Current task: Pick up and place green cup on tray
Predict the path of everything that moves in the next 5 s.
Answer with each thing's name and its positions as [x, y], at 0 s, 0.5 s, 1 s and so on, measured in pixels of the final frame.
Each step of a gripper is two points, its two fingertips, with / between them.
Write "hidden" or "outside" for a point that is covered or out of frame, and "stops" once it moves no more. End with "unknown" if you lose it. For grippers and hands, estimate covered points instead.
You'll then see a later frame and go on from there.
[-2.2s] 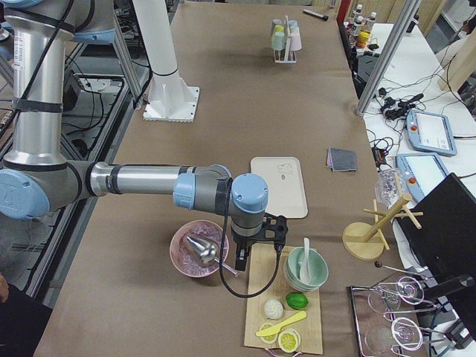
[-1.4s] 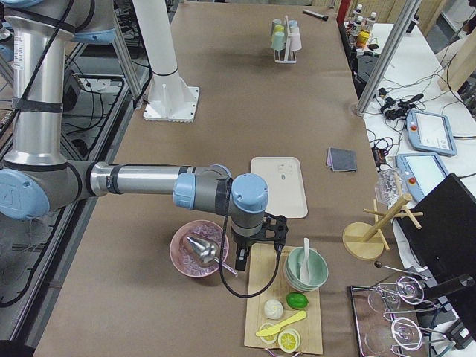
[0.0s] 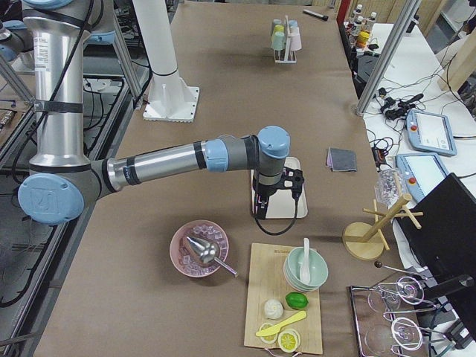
robot's left gripper: outside outside outside outside outside outside outside outside/[272, 0] [270, 12]/[261, 20] [271, 17]/[258, 24] [271, 20]/[258, 25]
robot's right gripper: [263, 195]/[260, 218] [276, 186]/[276, 207] [278, 193]/[279, 213] [277, 199]/[277, 219] [276, 204]/[276, 222] [277, 206]/[278, 223] [277, 209]/[278, 223] [277, 214]/[278, 226] [277, 215]/[277, 225] stops

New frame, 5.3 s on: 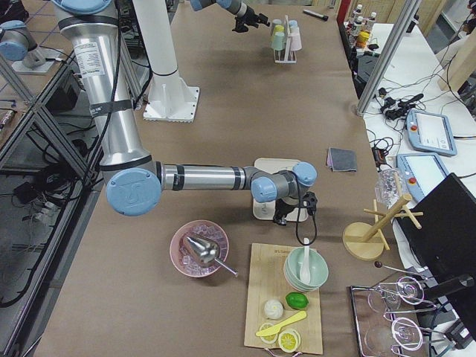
cream rectangular tray: [280, 189] [283, 187] [285, 174] [289, 155] [290, 135] [280, 114] [270, 92] [268, 89] [266, 86] [264, 91] [263, 93]
robot's left gripper: [269, 26]/[259, 27] [269, 34]/[261, 30] [270, 40]/[263, 35] [272, 42]/[266, 35] [273, 45]/[267, 38] [278, 45]/[271, 38] [280, 46]/[273, 39] [281, 45]/[275, 38] [282, 46]/[276, 40] stops
robot's right gripper: [275, 220]/[275, 221] [277, 218]/[277, 220] [284, 205]/[284, 206] [286, 185]/[286, 187] [279, 157]/[279, 159] [270, 130]/[270, 131] [264, 112]/[264, 113] [265, 101]/[265, 102] [262, 105]/[262, 106] [257, 109]/[257, 110] [256, 110]/[256, 111]

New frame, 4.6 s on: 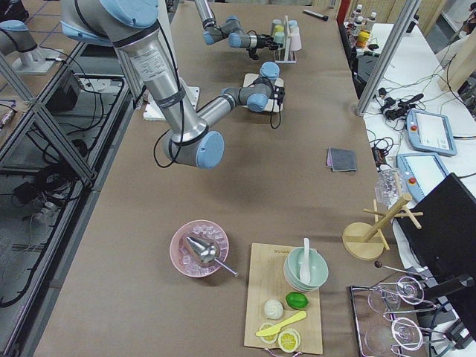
green cup: [279, 39] [279, 37] [279, 32] [278, 25] [278, 19] [278, 35] [278, 54] [272, 67] [267, 75] [264, 80] [262, 84]
robot's left gripper: [282, 46]/[278, 41] [282, 45]/[278, 40] [281, 40]/[277, 35] [281, 29]/[277, 24] [281, 23]/[278, 23] [284, 32]/[279, 39] [287, 51]/[279, 60] [279, 68]/[269, 75] [273, 77]/[263, 82] [269, 82]/[259, 85] [267, 88]/[257, 90]
robot's right gripper: [257, 110]/[257, 110] [257, 110]/[256, 111] [258, 108]/[258, 114] [276, 100]/[274, 116] [286, 107]/[287, 125] [282, 129]/[284, 148] [264, 160]/[267, 181] [263, 184]/[265, 207] [261, 195]/[264, 218] [254, 193]/[258, 216] [251, 199]/[254, 223]

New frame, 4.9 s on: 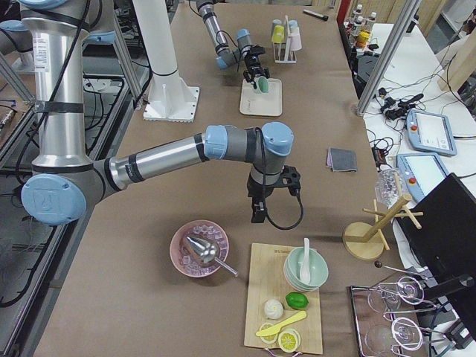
green cup: [262, 84] [262, 86] [263, 88] [263, 91] [263, 95] stops
robot's left gripper: [267, 87]/[257, 89] [267, 90]/[257, 92] [267, 90]/[257, 92] [267, 90]/[256, 92] [268, 89]/[255, 92] [268, 88]/[255, 90] [275, 71]/[260, 74] [306, 44]/[294, 52] [317, 6]/[313, 18] [296, 1]/[298, 6] [281, 3]/[282, 7]
robot's right gripper: [251, 198]/[254, 222] [250, 206]/[251, 231] [250, 215]/[249, 241] [252, 224]/[251, 250] [252, 225]/[252, 252] [253, 226]/[252, 253] [253, 226]/[252, 253] [253, 225]/[252, 251] [254, 223]/[254, 250] [255, 221]/[255, 248] [256, 219]/[256, 246]

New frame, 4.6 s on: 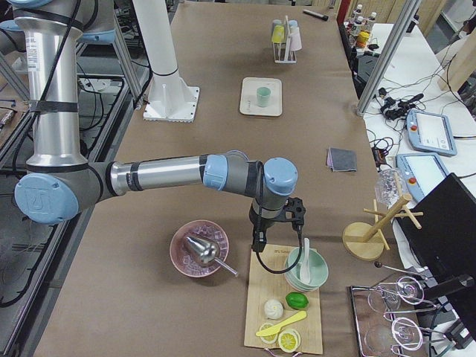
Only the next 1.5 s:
robot's left gripper: [290, 2]/[292, 7] [278, 2]/[279, 7] outside/[277, 2] outside/[277, 0]

